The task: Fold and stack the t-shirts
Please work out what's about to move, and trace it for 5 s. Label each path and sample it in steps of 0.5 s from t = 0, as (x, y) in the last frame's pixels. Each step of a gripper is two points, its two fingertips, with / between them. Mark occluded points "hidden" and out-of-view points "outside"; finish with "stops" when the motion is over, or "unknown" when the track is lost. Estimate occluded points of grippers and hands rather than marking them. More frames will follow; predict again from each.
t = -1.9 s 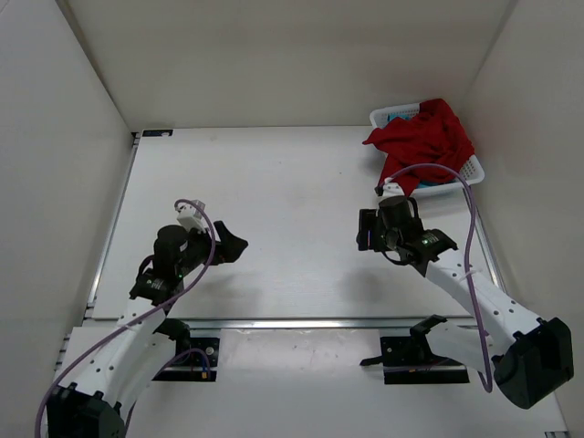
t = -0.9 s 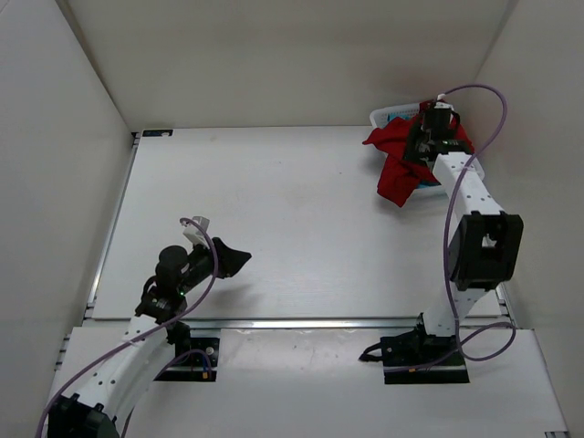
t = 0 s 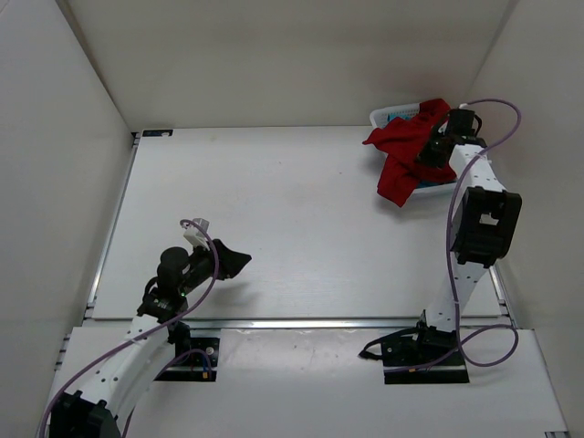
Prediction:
red t-shirt: (422, 148) (417, 149) (414, 148) (411, 147) (408, 146) (346, 149) (302, 220) (295, 247) (293, 253) (283, 230) (269, 196)
robot's left gripper: (240, 255)/(249, 255) (240, 252)/(249, 253) (240, 251)/(249, 252) (240, 252)/(249, 253) (242, 247)/(251, 248) (231, 234)/(241, 233) (233, 251)/(245, 250) (231, 272)/(249, 271) (247, 271)/(249, 271) (242, 219)/(242, 219) (195, 163)/(195, 163)
robot's right gripper: (415, 159)/(417, 160) (413, 113)/(430, 118) (404, 156)/(418, 160) (407, 166)/(409, 167) (414, 118)/(417, 119) (332, 54)/(335, 52) (360, 110)/(362, 110) (360, 151)/(362, 152) (355, 182)/(356, 183) (356, 177)/(358, 177) (345, 168)/(347, 167)

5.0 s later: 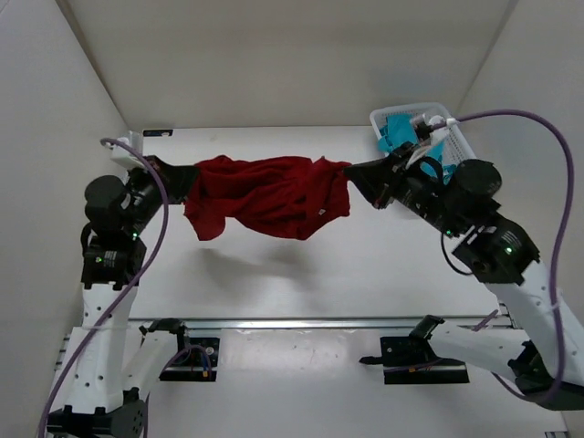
red t-shirt: (269, 195) (266, 244) (273, 250) (264, 211) (271, 191) (305, 220) (296, 200) (293, 196) (291, 194) stops
robot's left gripper: (197, 166)/(197, 166) (211, 193)/(212, 193) (223, 194)/(223, 194) (216, 163)/(216, 163) (156, 104)/(156, 104) (179, 128)/(179, 128) (221, 126)/(221, 126) (217, 175)/(225, 173) (210, 243)/(224, 235) (227, 226)/(227, 226) (209, 191)/(223, 188)
robot's right gripper: (346, 167)/(348, 165) (376, 151)/(380, 151) (358, 179)/(360, 180) (346, 157)/(348, 157) (373, 145)/(377, 143) (399, 100)/(403, 99) (340, 121)/(343, 121) (347, 117)/(350, 117) (338, 222)/(344, 221) (361, 281)/(376, 279) (352, 279)/(367, 277)

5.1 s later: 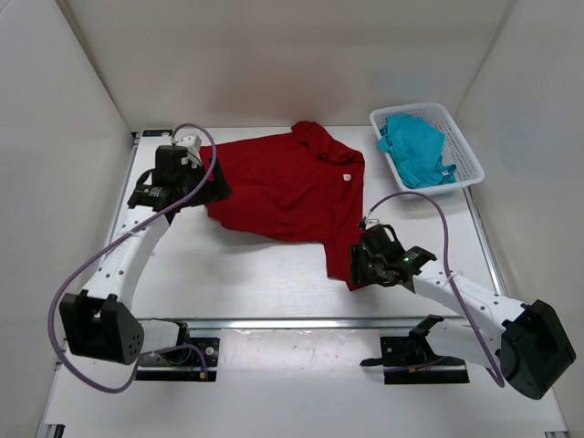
red t-shirt: (289, 190) (282, 193) (282, 193) (282, 193) (282, 193) (282, 193) (282, 193) (282, 193) (285, 190) (309, 178) (295, 216)
robot's left gripper: (205, 196)/(230, 191) (201, 242)/(210, 238) (184, 255)/(195, 245) (193, 258)/(199, 249) (195, 253)/(199, 246) (198, 249)/(198, 249) (199, 238)/(199, 238) (204, 241)/(204, 241) (221, 209)/(221, 209) (156, 118)/(156, 118) (146, 108)/(146, 108)
robot's right gripper: (350, 278)/(365, 277) (347, 282)/(354, 281) (344, 284)/(350, 282) (341, 283)/(348, 282) (339, 283)/(347, 282) (345, 292)/(357, 289) (344, 285)/(355, 282) (353, 285)/(356, 284) (351, 245)/(354, 244) (411, 111)/(415, 110) (380, 53)/(385, 53)

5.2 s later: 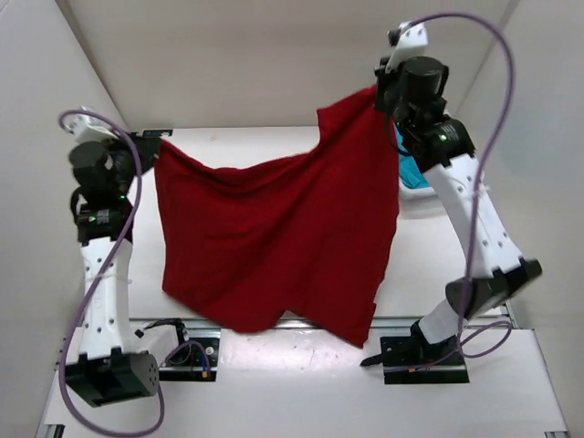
red t-shirt: (289, 229) (276, 152) (270, 125) (275, 174) (277, 197) (280, 201) (280, 196) (278, 186) stops
robot's left gripper: (159, 137)/(159, 137) (169, 132)/(169, 132) (130, 89)/(130, 89) (170, 216)/(170, 216) (175, 248)/(175, 248) (175, 236)/(175, 236) (176, 237)/(176, 237) (172, 213)/(172, 213) (177, 205)/(182, 199) (173, 225)/(176, 221) (179, 241)/(184, 232)
robot's right gripper: (376, 83)/(379, 83) (357, 75)/(359, 74) (408, 8)/(412, 8) (377, 223)/(380, 223) (372, 276)/(375, 276) (380, 275)/(382, 276) (371, 219)/(373, 220) (368, 179)/(370, 180) (363, 171)/(366, 172) (366, 196)/(369, 196) (378, 235)/(387, 241)

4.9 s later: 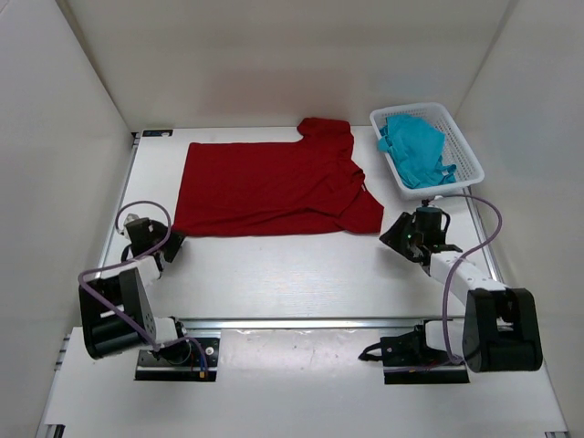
red t-shirt: (278, 184) (278, 184) (278, 184) (276, 187) (276, 190) (276, 194) (279, 201) (282, 209) (285, 216) stops
robot's left gripper: (179, 244)/(184, 234) (183, 233)/(184, 232) (183, 229)/(183, 229) (178, 231)/(178, 231) (178, 232)/(178, 232) (172, 234)/(172, 234) (176, 258)/(176, 258) (167, 266)/(183, 245) (235, 245)/(242, 243) (227, 258)/(234, 254) (225, 256)/(232, 252)
robot's right gripper: (380, 237)/(389, 243) (376, 228)/(382, 232) (379, 224)/(381, 226) (372, 227)/(381, 232) (370, 225)/(372, 227) (379, 236)/(381, 237) (396, 262)/(398, 264) (397, 245)/(406, 252) (353, 247)/(361, 249) (345, 248)/(353, 251) (335, 236)/(339, 238)

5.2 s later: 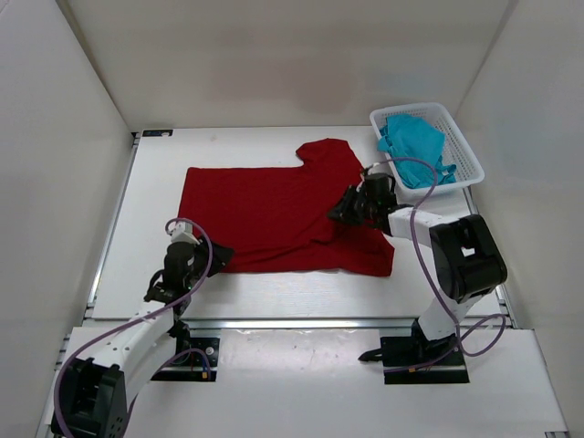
robot's left gripper: (226, 254)/(233, 250) (236, 254)/(243, 251) (244, 257)/(251, 255) (240, 255)/(247, 252) (241, 255)/(248, 252) (239, 253)/(246, 250) (239, 252)/(246, 249) (241, 250)/(249, 247) (268, 238)/(277, 237) (297, 222)/(311, 222) (305, 219)/(316, 219)
robot's right gripper: (326, 214)/(330, 216) (338, 227)/(343, 229) (333, 229)/(339, 230) (325, 225)/(327, 226) (327, 226)/(335, 227) (329, 232)/(333, 233) (317, 226)/(319, 226) (317, 219)/(325, 220) (364, 208)/(371, 210) (358, 211)/(364, 213) (361, 208)/(363, 208)

